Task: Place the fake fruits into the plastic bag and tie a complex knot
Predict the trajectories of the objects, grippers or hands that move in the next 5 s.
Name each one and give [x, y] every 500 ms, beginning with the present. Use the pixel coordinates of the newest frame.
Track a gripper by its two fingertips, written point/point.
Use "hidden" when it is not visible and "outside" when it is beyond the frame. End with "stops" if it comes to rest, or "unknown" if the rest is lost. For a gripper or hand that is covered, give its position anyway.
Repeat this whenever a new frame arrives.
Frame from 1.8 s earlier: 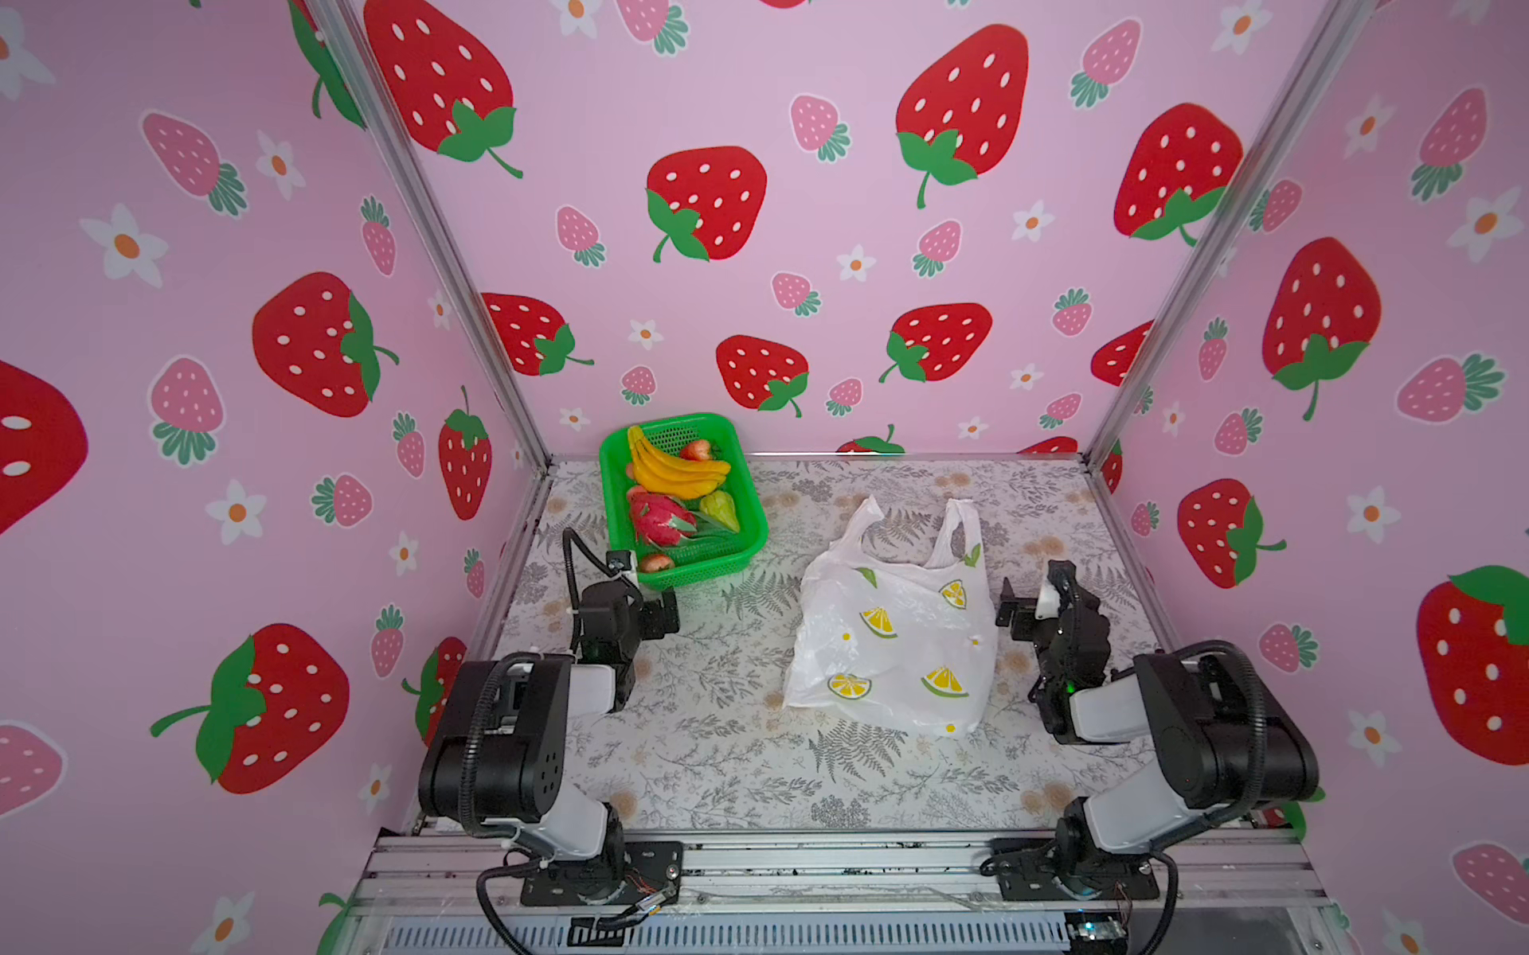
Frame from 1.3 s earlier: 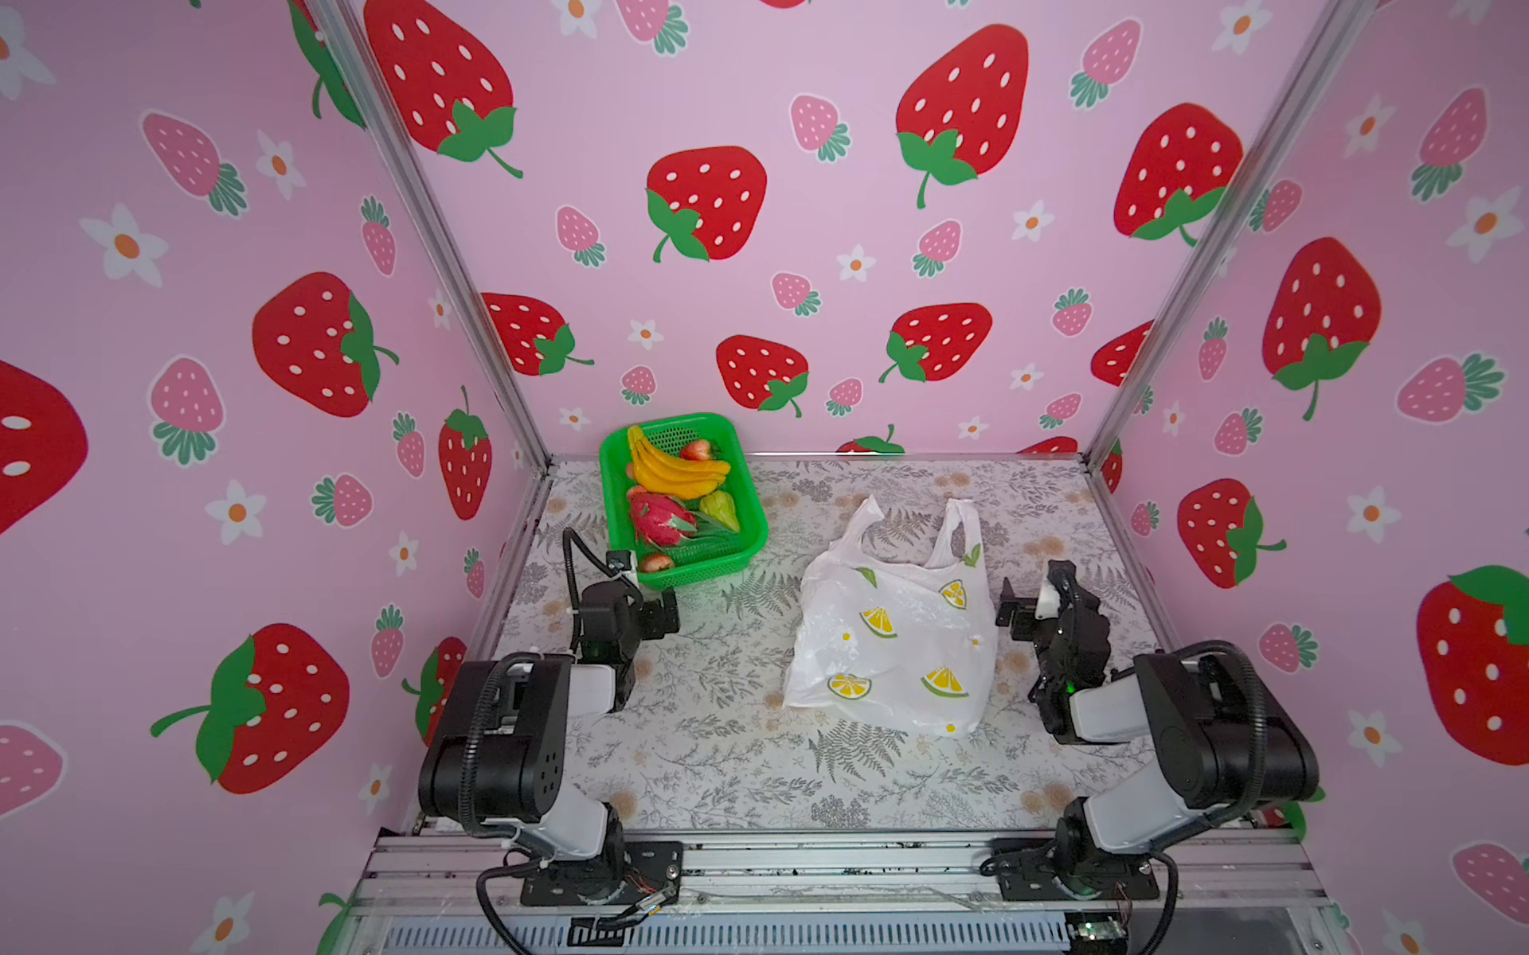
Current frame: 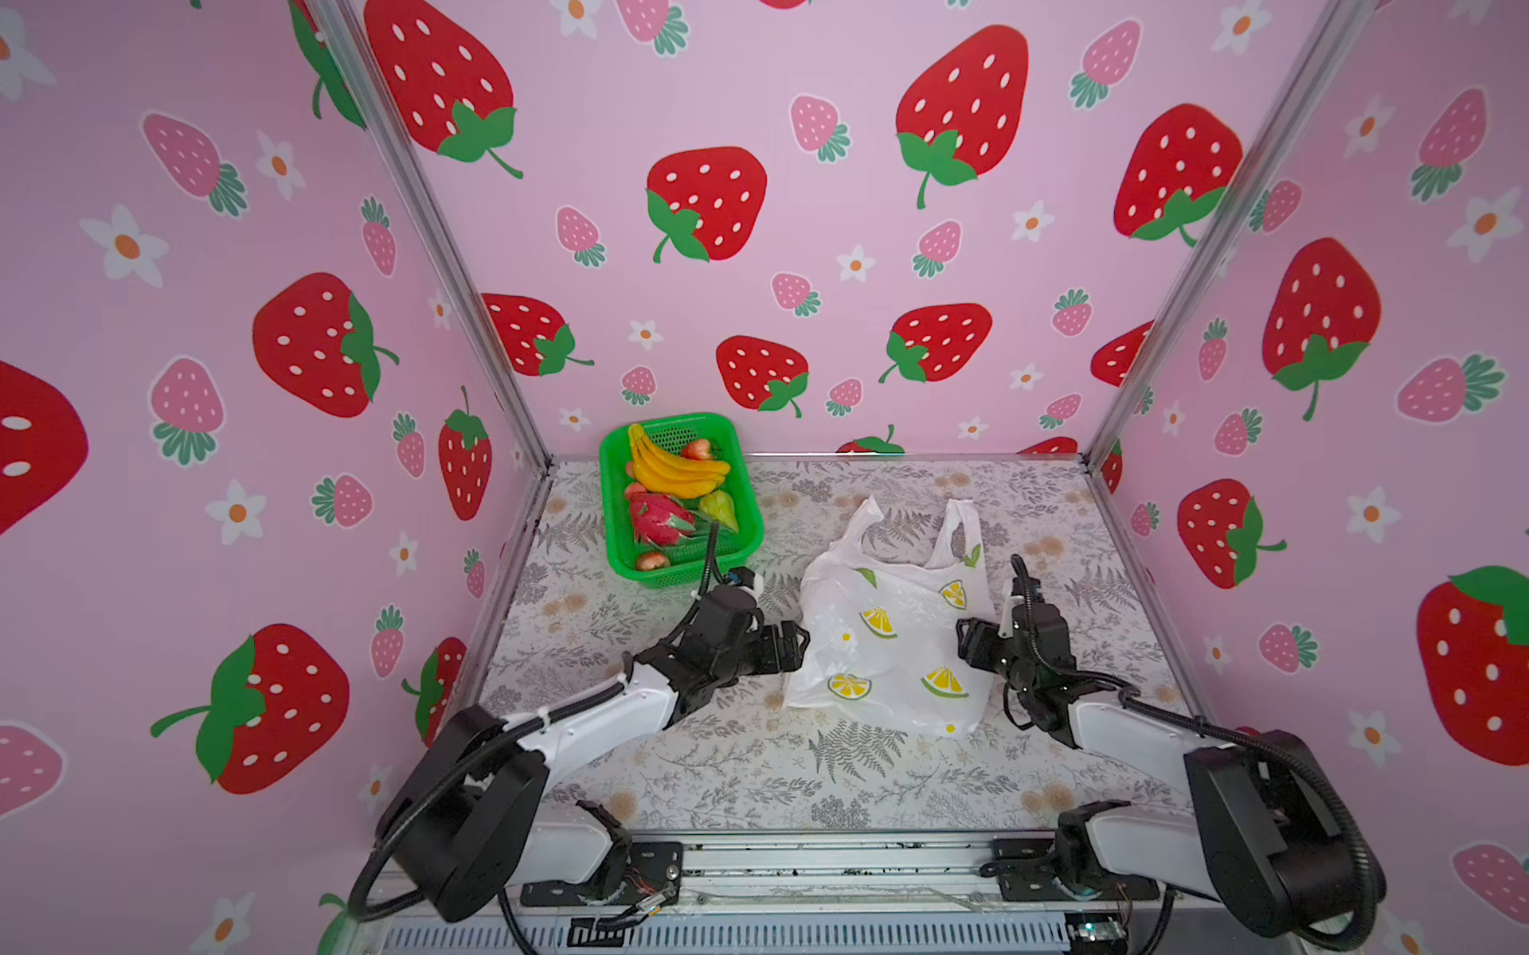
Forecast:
white plastic bag with lemon print: [896, 630] [922, 614] [930, 616] [932, 617] [941, 619] [955, 619] [954, 616] [959, 612] [970, 610] [962, 617] [948, 615]
robot's left gripper: [763, 642]/[808, 637] [888, 685]/[926, 699] [893, 696]/[929, 740] [745, 629]/[799, 642] [728, 634]/[783, 645] [749, 620]/[803, 632] [788, 598]/[841, 614] [827, 588]/[846, 595] [869, 590]/[870, 590] [859, 584]/[860, 584] [836, 573]/[849, 573]
robot's right gripper: [959, 618]/[989, 629] [963, 556]/[976, 561] [952, 510]/[994, 516] [849, 563]/[899, 562] [880, 583]/[888, 583] [924, 593]/[924, 593] [924, 588]/[924, 588] [926, 591]/[927, 591] [929, 585]/[954, 580] [912, 593]/[944, 584] [920, 607]/[921, 607]

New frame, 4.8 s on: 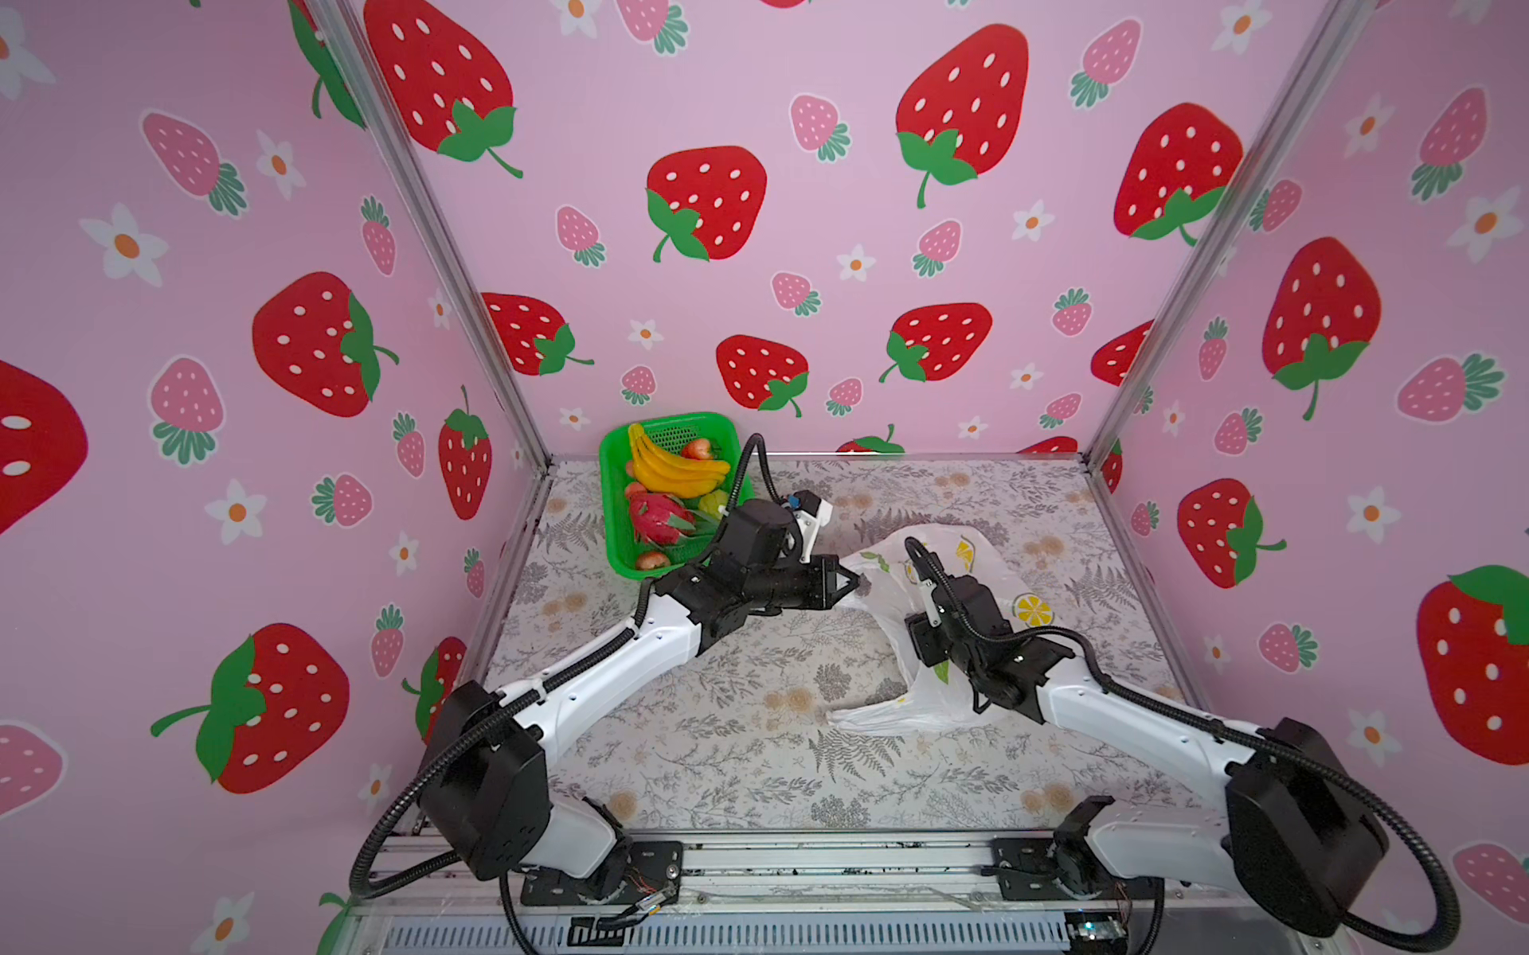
white plastic bag with lemon print: [956, 621] [939, 609] [922, 606] [913, 598] [911, 590] [913, 567] [913, 597] [915, 606] [922, 606] [907, 591] [887, 580]
robot's left gripper: [857, 581]/[858, 581] [767, 579]/[800, 571] [778, 643]/[812, 636] [831, 633]/[864, 628] [846, 614]/[852, 613] [806, 631]/[834, 633] [812, 606]/[855, 627] [842, 581]/[863, 590] [831, 555]/[832, 555] [789, 589]/[817, 587] [675, 537]/[716, 526]
robot's right gripper: [905, 613]/[937, 603] [935, 583]/[936, 583] [921, 575]/[921, 575] [917, 566]/[917, 567] [924, 555]/[924, 555] [957, 539]/[957, 539] [936, 567]/[936, 567] [947, 576]/[947, 576] [967, 576]/[968, 576] [935, 577]/[935, 577] [915, 553]/[915, 553]

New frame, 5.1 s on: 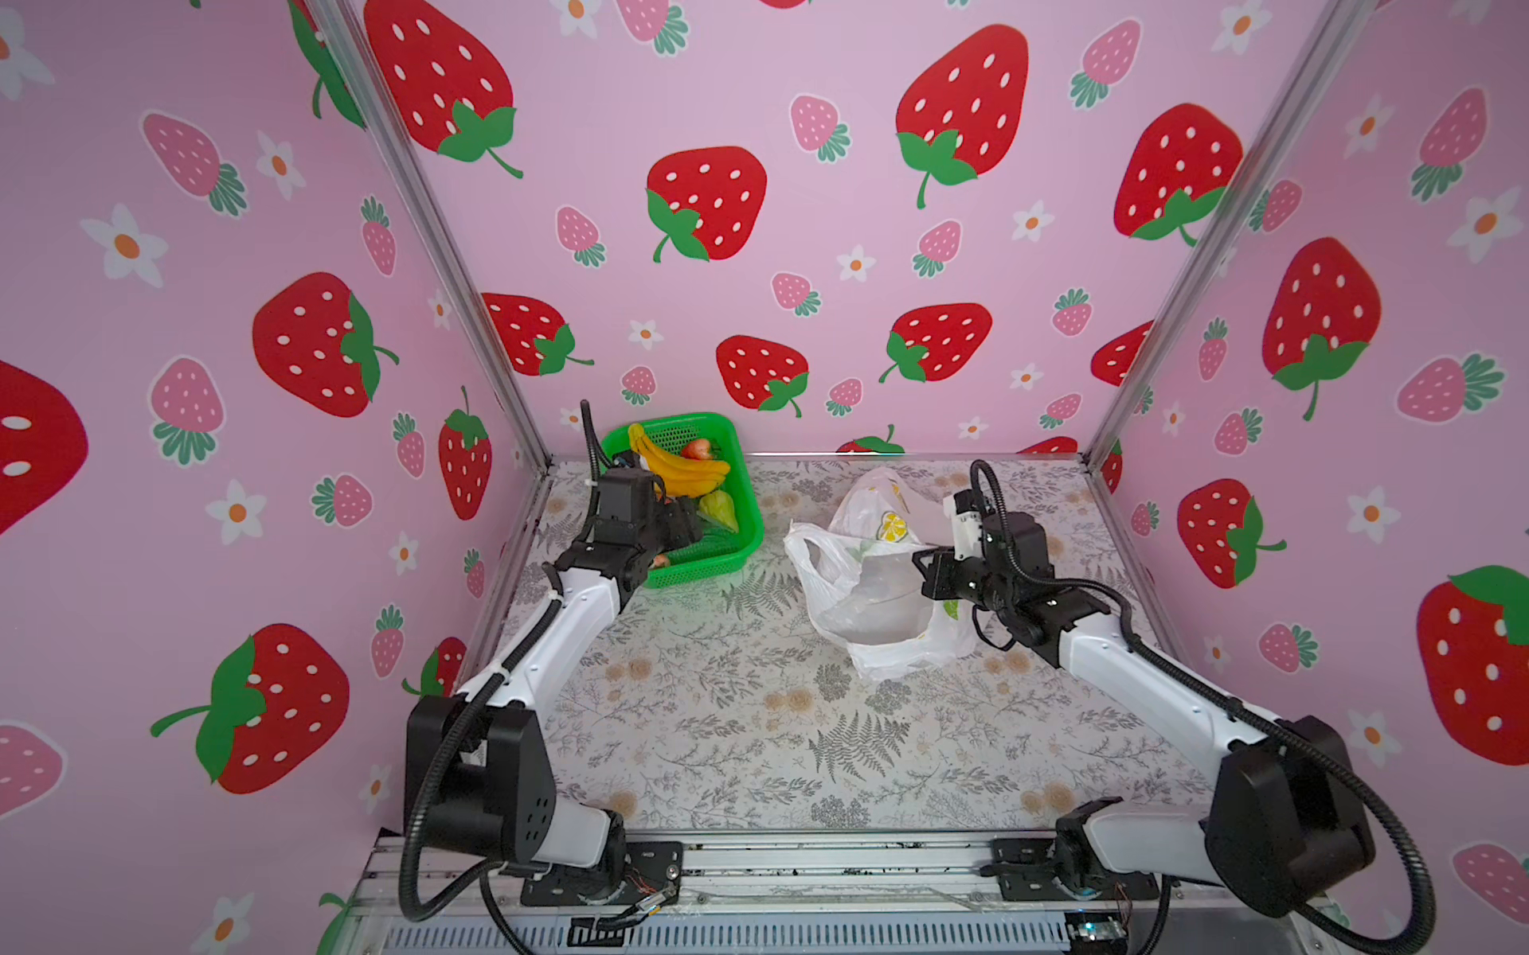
white plastic bag with lemon print: [882, 578] [882, 578] [882, 578] [882, 578] [882, 578] [882, 578] [887, 575] [890, 573] [894, 577] [909, 583] [922, 583]
pink dragon fruit: [666, 518] hidden hidden hidden hidden hidden [714, 528] [775, 573] [854, 622] [892, 630] [911, 633]
robot's left gripper: [649, 523]/[693, 510] [681, 535]/[713, 523] [703, 525]/[729, 514] [713, 522]/[727, 515] [720, 525]/[721, 524] [705, 521]/[706, 521] [715, 507]/[715, 506] [811, 598]/[812, 598] [878, 631]/[879, 631] [914, 629]/[915, 629] [931, 639]/[931, 639]

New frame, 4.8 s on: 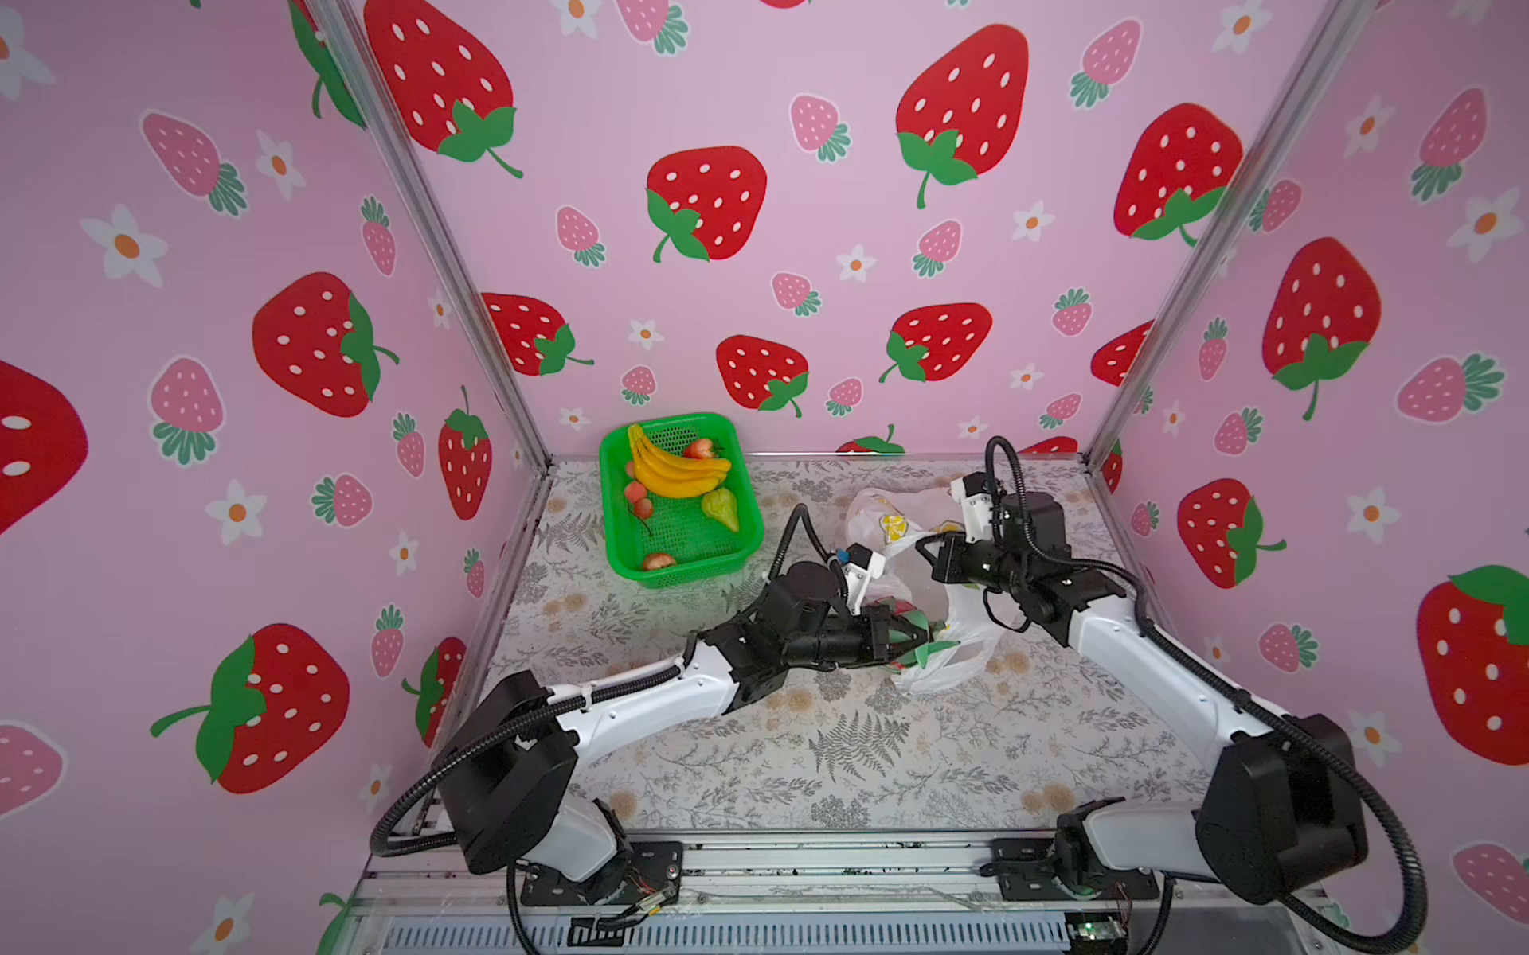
white plastic bag with lemon print: [917, 583] [929, 583] [920, 590] [908, 585] [884, 575] [880, 563] [891, 552] [903, 550] stops
pink dragon fruit: [908, 633] [915, 633] [879, 621] [841, 654] [866, 664] [879, 635] [868, 588] [847, 564] [848, 556] [863, 567] [887, 597]
robot's left gripper: [926, 637]/[926, 637] [935, 639]/[935, 639] [911, 634]/[911, 634] [868, 665]/[868, 665] [875, 691]/[876, 691] [916, 633]/[916, 633] [892, 589]/[892, 589] [861, 552]/[861, 551] [859, 536]/[860, 536] [889, 567]/[890, 567] [907, 606]/[908, 606]

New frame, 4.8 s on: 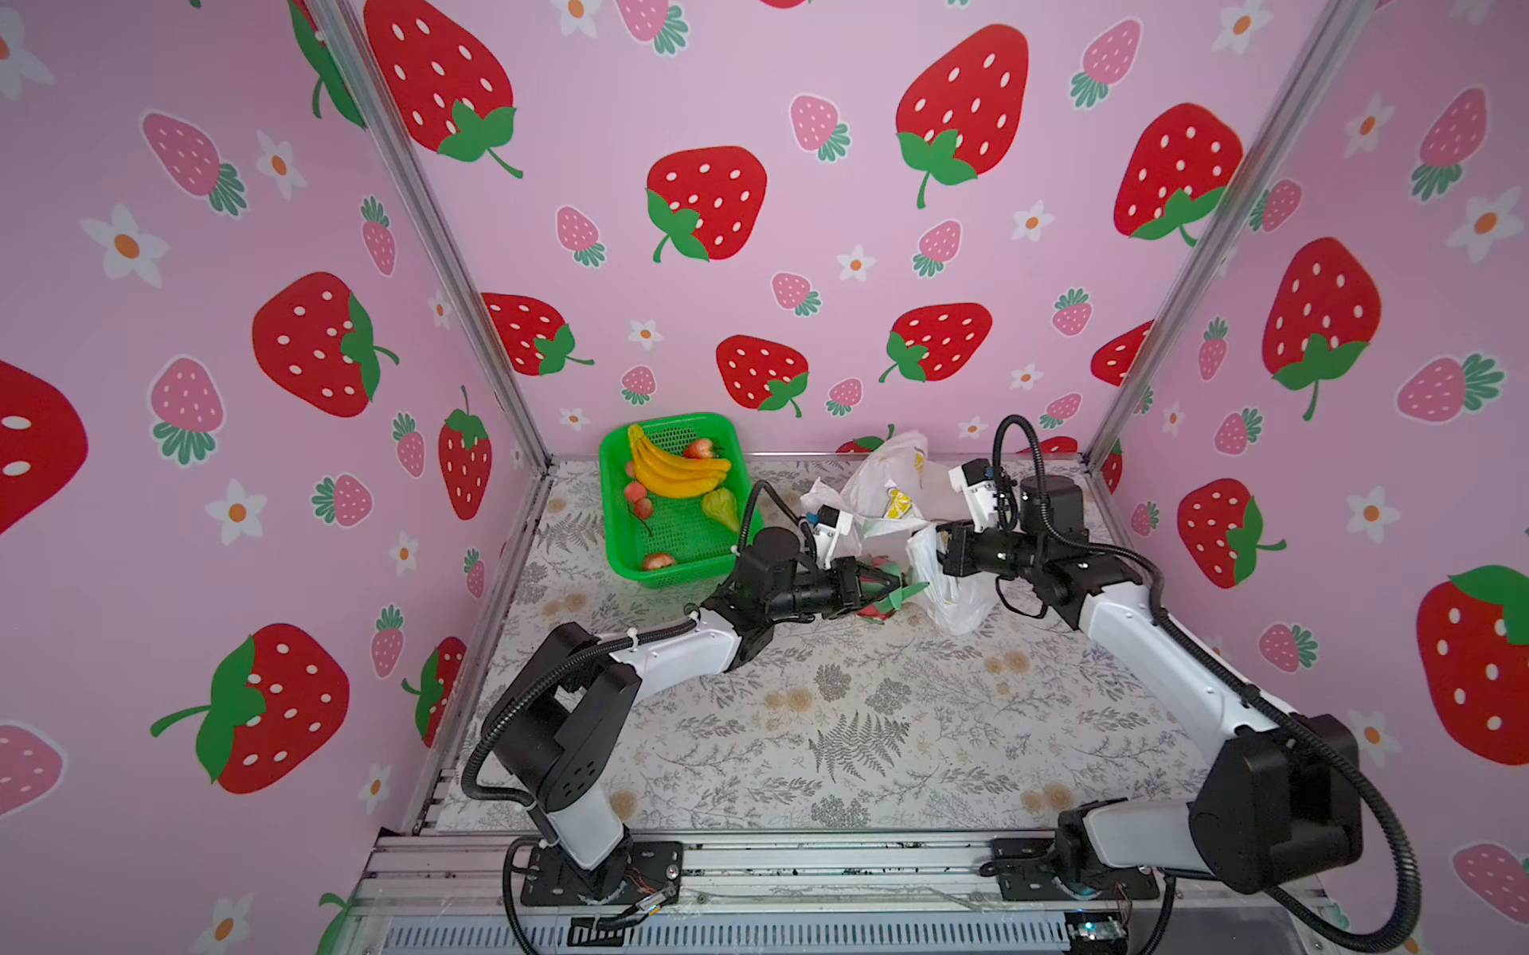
white plastic bag with lemon print: [905, 535] [907, 562] [904, 581] [900, 578] [896, 573] [892, 568] [884, 568] [884, 568] [885, 567] [899, 564] [902, 571]
pink dragon fruit: [882, 590] [896, 608] [893, 611] [878, 604] [864, 599] [851, 594] [843, 590] [843, 590] [849, 591] [883, 597] [906, 601]
robot's left gripper: [899, 584]/[900, 584] [924, 619]/[924, 619] [914, 626]/[914, 626] [878, 612]/[878, 612] [877, 593]/[882, 595] [848, 590]/[872, 596] [779, 622]/[806, 617] [792, 612]/[814, 604] [804, 611]/[805, 610] [848, 582]/[848, 582] [826, 576]/[826, 576]
robot's right gripper: [913, 535]/[913, 535] [915, 546]/[915, 546] [897, 569]/[897, 569] [890, 591]/[890, 591] [888, 591]/[888, 591] [897, 576]/[897, 576] [899, 572]/[899, 572] [899, 572]/[899, 572] [902, 571]/[902, 571] [963, 530]/[963, 530] [965, 530]/[965, 530]

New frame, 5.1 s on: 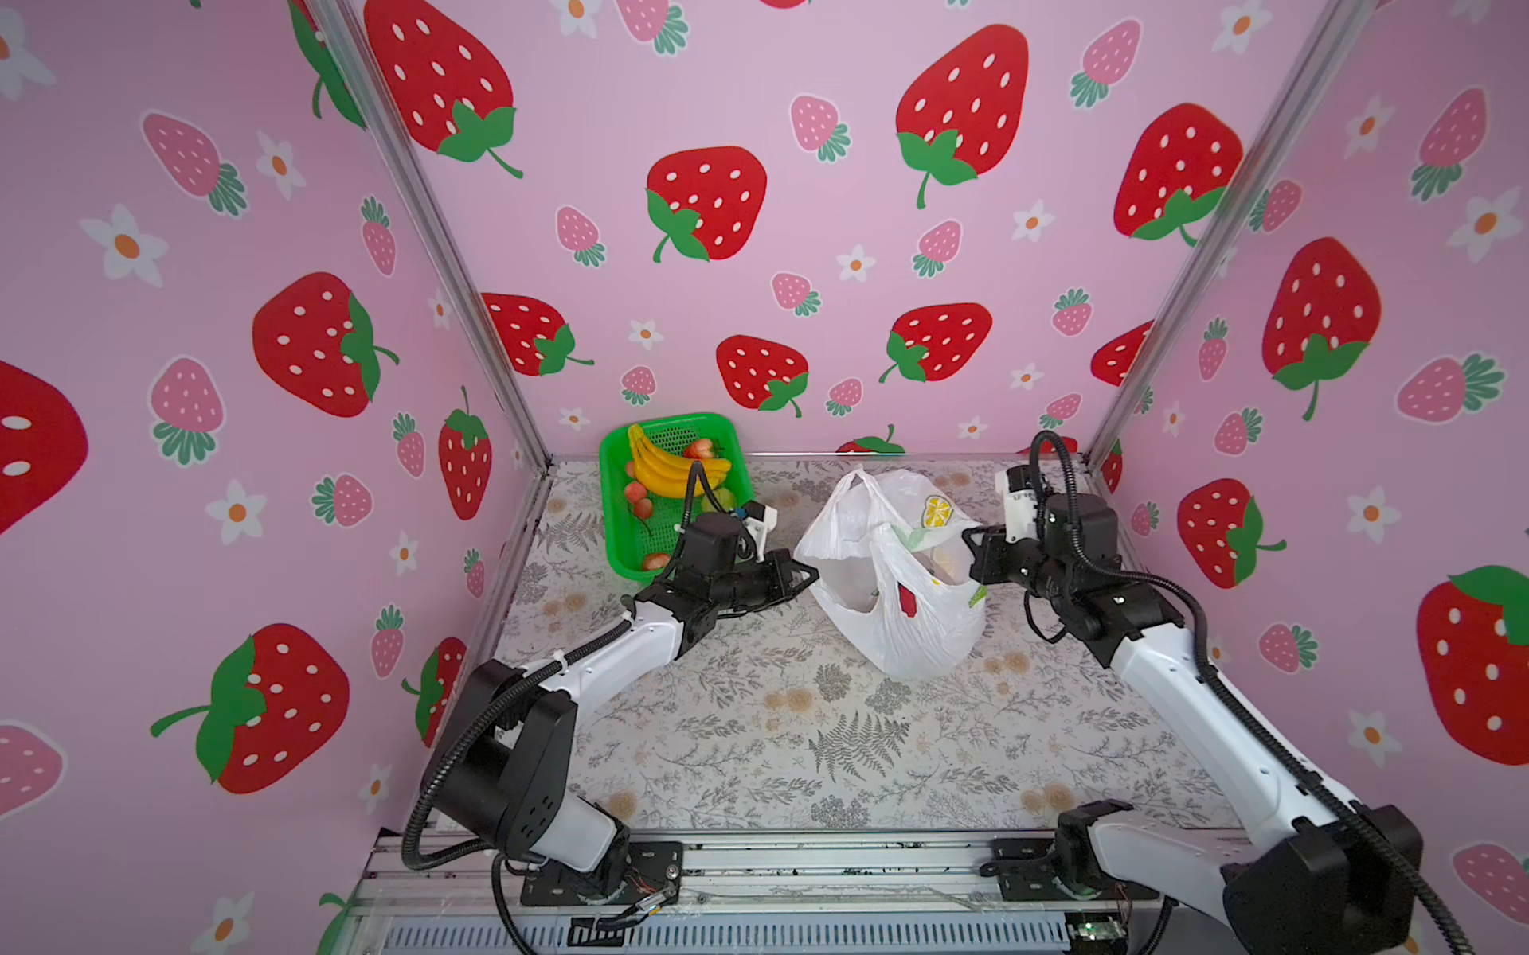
white plastic bag with lemon print: [901, 573] [886, 587] [884, 589] [882, 590] [882, 590] [882, 590] [882, 590] [885, 594] stops
yellow-green pear: [722, 509] [722, 509] [722, 509] [722, 509] [722, 509] [725, 516] [742, 554] [849, 566] [889, 575] [876, 599] [876, 613]
robot's left gripper: [817, 574]/[817, 574] [761, 561]/[778, 554] [672, 516]/[706, 504] [693, 513]/[731, 503] [709, 516]/[739, 507] [711, 517]/[736, 508] [717, 547]/[744, 539] [851, 582]/[880, 595] [871, 563]/[900, 579] [844, 606]/[871, 624] [851, 608]/[879, 630]
robot's right gripper: [963, 531]/[963, 531] [931, 542]/[931, 542] [918, 543]/[918, 543] [914, 547]/[915, 547] [915, 547]/[915, 547] [915, 547]/[915, 547] [914, 546]/[914, 546] [912, 553]/[912, 553] stops

